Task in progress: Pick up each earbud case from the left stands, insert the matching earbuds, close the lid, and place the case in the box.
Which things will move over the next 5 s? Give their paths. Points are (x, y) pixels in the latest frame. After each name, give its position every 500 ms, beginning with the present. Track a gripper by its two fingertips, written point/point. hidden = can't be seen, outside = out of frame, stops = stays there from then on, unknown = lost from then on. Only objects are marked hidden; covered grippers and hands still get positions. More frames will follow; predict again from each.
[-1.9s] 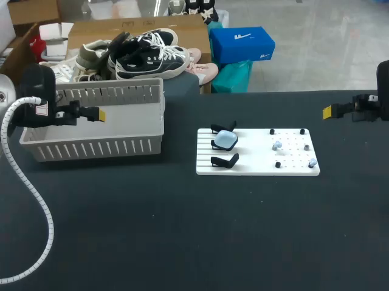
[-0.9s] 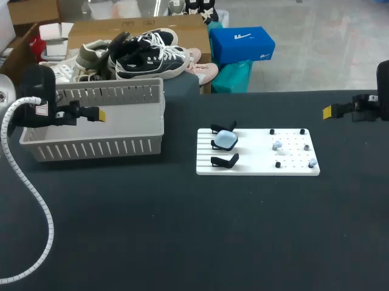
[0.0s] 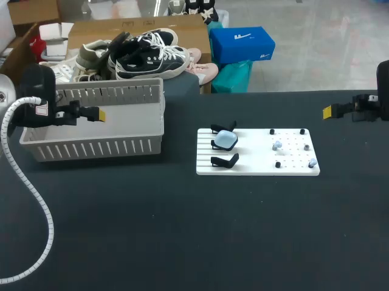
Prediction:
robot's left gripper: (75, 121)/(103, 118) (79, 119)/(105, 120) (116, 107)/(134, 120) (153, 104)/(164, 124) (178, 107)/(184, 130) (190, 113)/(192, 136) (201, 120)/(203, 142) (212, 124)/(213, 146) (216, 127)/(217, 148) (218, 128)/(218, 148) (219, 129)/(220, 149)

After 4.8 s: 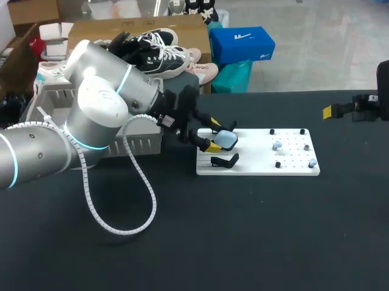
light blue earbud case: (226, 139) (226, 139) (226, 139) (226, 139) (226, 139) (226, 139) (226, 139) (226, 139) (226, 138) (229, 132) (236, 125)
robot's left gripper: (218, 129)/(218, 149) (219, 130)/(221, 150) (219, 131)/(221, 151) (218, 130)/(221, 151) (219, 132)/(222, 150) (219, 134)/(222, 149) (220, 137)/(222, 147) (220, 138)/(221, 145) (220, 138)/(221, 144) (221, 130)/(222, 136) (229, 124)/(231, 130)
robot's right gripper: (326, 115)/(353, 117) (326, 115)/(353, 117) (326, 115)/(353, 117) (326, 115)/(353, 117) (326, 115)/(353, 117) (326, 115)/(353, 117) (326, 115)/(353, 117) (326, 115)/(353, 117) (326, 115)/(353, 117) (326, 115)/(353, 117) (306, 122)/(332, 119)

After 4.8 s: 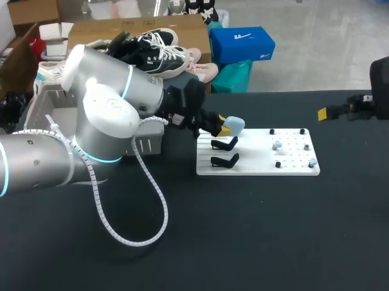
light blue earbud case: (233, 126) (241, 122) (245, 122) (247, 124) (248, 127) (249, 126) (250, 122) (251, 118) (252, 115) stops
robot's left gripper: (227, 125)/(229, 132) (233, 122)/(235, 129) (240, 121)/(242, 127) (240, 123)/(242, 130) (242, 127)/(243, 134) (242, 126)/(243, 133) (245, 119)/(246, 127) (247, 119)/(248, 126) stops
robot's right gripper: (320, 116)/(347, 116) (280, 131)/(304, 125) (256, 137)/(276, 131) (255, 133)/(275, 128) (255, 131)/(275, 126) (261, 121)/(282, 117) (281, 129)/(306, 123) (290, 139)/(317, 131) (294, 144)/(321, 137) (298, 153)/(323, 138) (303, 164)/(329, 147)

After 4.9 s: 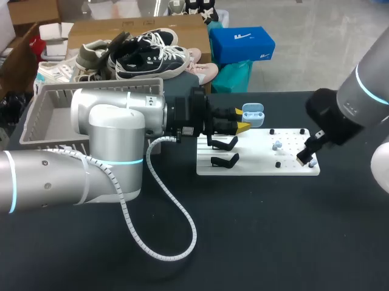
light blue earbud: (312, 162) (312, 162) hidden hidden hidden hidden hidden hidden hidden (303, 145) (288, 132)
robot's right gripper: (302, 162)/(327, 144) (301, 168)/(328, 151) (309, 167)/(325, 157) (310, 169)/(323, 161) (309, 167)/(321, 160) (313, 165)/(317, 163) (314, 163)/(318, 161) (317, 163)/(322, 161) (314, 163)/(319, 161) (301, 147)/(307, 148) (281, 119)/(287, 122)

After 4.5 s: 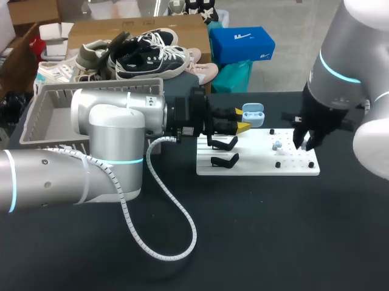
light blue earbud: (303, 145) (288, 132) (272, 119) (259, 110) (256, 112) (257, 113) stops
robot's right gripper: (301, 147)/(307, 148) (281, 119)/(287, 122) (263, 103)/(269, 106) (259, 108)/(265, 110) (255, 112)/(261, 114) (256, 111)/(262, 113) (257, 111)/(263, 114) (257, 113)/(262, 115) (250, 111)/(267, 118) (256, 116)/(274, 123) (254, 118)/(271, 124)

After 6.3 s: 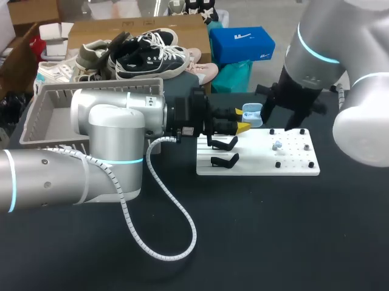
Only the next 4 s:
light blue earbud case: (253, 115) (250, 113) (247, 112) (244, 110) (239, 108) (234, 107) stops
light blue earbud: (258, 116) (255, 114) (252, 112) (249, 110) (244, 108) (239, 107) stops
robot's left gripper: (248, 117)/(249, 125) (248, 117)/(249, 125) (248, 117)/(249, 125) (239, 111)/(240, 119) (229, 109)/(230, 117) stops
robot's right gripper: (268, 122)/(286, 128) (273, 134)/(294, 138) (277, 142)/(296, 146) (277, 146)/(294, 149) (275, 147)/(292, 150) (274, 147)/(290, 150) (273, 147)/(288, 150) stops

